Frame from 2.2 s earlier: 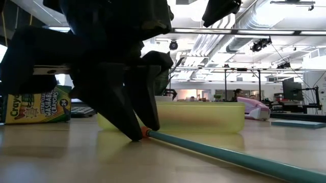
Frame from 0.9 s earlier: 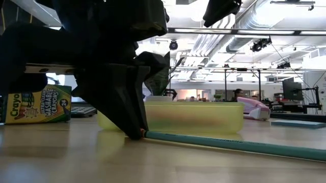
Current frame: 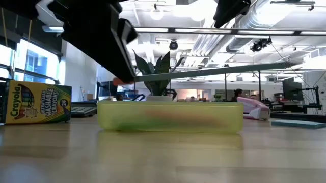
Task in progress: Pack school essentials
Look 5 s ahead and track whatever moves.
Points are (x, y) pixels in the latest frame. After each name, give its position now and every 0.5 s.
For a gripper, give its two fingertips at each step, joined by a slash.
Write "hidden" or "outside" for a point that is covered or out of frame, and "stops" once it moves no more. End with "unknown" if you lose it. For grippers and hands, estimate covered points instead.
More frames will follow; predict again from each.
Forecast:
teal pencil with orange eraser cap: (207, 73) (165, 89) (157, 97) (162, 113) (166, 124) stops
robot's left gripper: (137, 84)/(136, 84) (127, 88)/(127, 88) (127, 94)/(127, 94) (128, 94)/(128, 94) (130, 77)/(130, 76) (120, 45)/(119, 42) (95, 84)/(92, 84) (97, 84)/(94, 84) stops
robot's right gripper: (215, 22)/(216, 28) (216, 23)/(217, 29) (217, 23)/(218, 29) (222, 20)/(223, 27) (242, 18)/(241, 25) (293, 16)/(291, 22) outside outside outside outside outside

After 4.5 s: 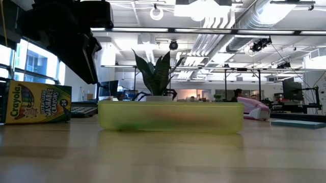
robot's left gripper: (97, 84)/(94, 84) (98, 84)/(94, 84) (98, 84)/(94, 84) (100, 82)/(97, 82) (109, 82)/(107, 82) (113, 89)/(113, 87) (131, 81)/(132, 78) (134, 80)/(135, 76) (136, 78)/(138, 74) stops

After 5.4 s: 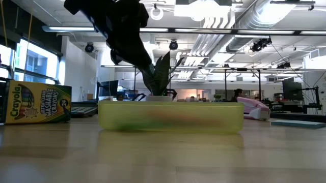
small orange-pink eraser: hidden (230, 45) (206, 69) (202, 86) (203, 103) (204, 119) (205, 123) stops
robot's left gripper: (148, 69)/(150, 65) (150, 67)/(151, 64) (144, 72)/(145, 69) (147, 70)/(148, 67) (149, 69)/(150, 65) (149, 68)/(150, 65) (149, 69)/(150, 65) (149, 68)/(150, 65) (149, 68)/(151, 64) (153, 64)/(155, 60) (153, 64)/(155, 60)
robot's right gripper: outside (228, 48)/(226, 47) (201, 66)/(201, 67) (207, 105)/(206, 104) (206, 104)/(205, 103) (206, 103)/(205, 103) (204, 89)/(202, 90) (222, 62)/(221, 63) (247, 71)/(249, 69) (270, 92)/(275, 90) (288, 109)/(296, 106)

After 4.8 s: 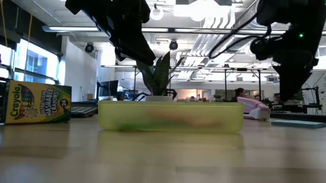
blue sticky note pad: (299, 124) (299, 124) (299, 124) (297, 121) (270, 97) (237, 80) (209, 83) (196, 106) (194, 120) stops
robot's left gripper: (153, 64)/(155, 60) (153, 64)/(155, 60) (153, 64)/(155, 60) (153, 64)/(155, 60) (153, 64)/(155, 60) (153, 64)/(155, 60) (156, 62)/(157, 58) (157, 60)/(159, 56) (157, 60)/(159, 55) (157, 60)/(159, 55) (161, 55)/(163, 51)
robot's right gripper: (281, 101)/(288, 99) (291, 119)/(301, 115) (293, 128)/(304, 125) (292, 128)/(302, 126) (275, 110)/(284, 113) (229, 77)/(231, 82) (203, 74)/(200, 78) (196, 98)/(193, 97) (198, 95)/(194, 93) (206, 46)/(204, 51) (227, 65)/(225, 61)

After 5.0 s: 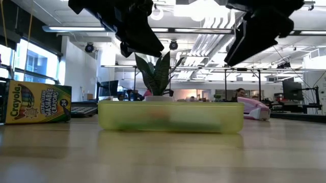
Crayola crayon box: (38, 103) (38, 103) (38, 103) (38, 103) (38, 103) (38, 103) (38, 103) (38, 103) (46, 95) (55, 87) (103, 57)
robot's left gripper: (161, 55)/(163, 51) (161, 55)/(163, 50) (157, 62)/(160, 55) (141, 51)/(143, 41) (90, 65)/(93, 58) (70, 72)/(75, 68) (66, 85)/(72, 85) (52, 93)/(57, 96) (38, 101)/(40, 104) (39, 100)/(40, 101) (109, 53)/(109, 50)
robot's right gripper: (227, 65)/(225, 61) (229, 70)/(227, 66) (231, 68)/(232, 64) (235, 65)/(234, 62) (236, 65)/(234, 62) (236, 65)/(234, 63) stops

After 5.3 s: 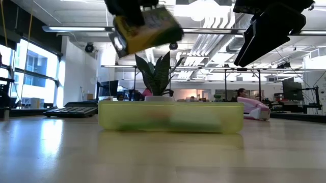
Crayola crayon box: (147, 31) (151, 69) (152, 86) (151, 91) (148, 99) (151, 102) (155, 106) (155, 107) stops
robot's left gripper: (142, 33)/(142, 27) (147, 72)/(146, 66) (147, 90)/(147, 84) (147, 93)/(147, 84) (150, 94)/(150, 84) (154, 79)/(154, 68) (153, 85)/(150, 79) (156, 94)/(155, 92) (148, 99)/(147, 98) (139, 87)/(137, 86) (112, 85)/(109, 83)

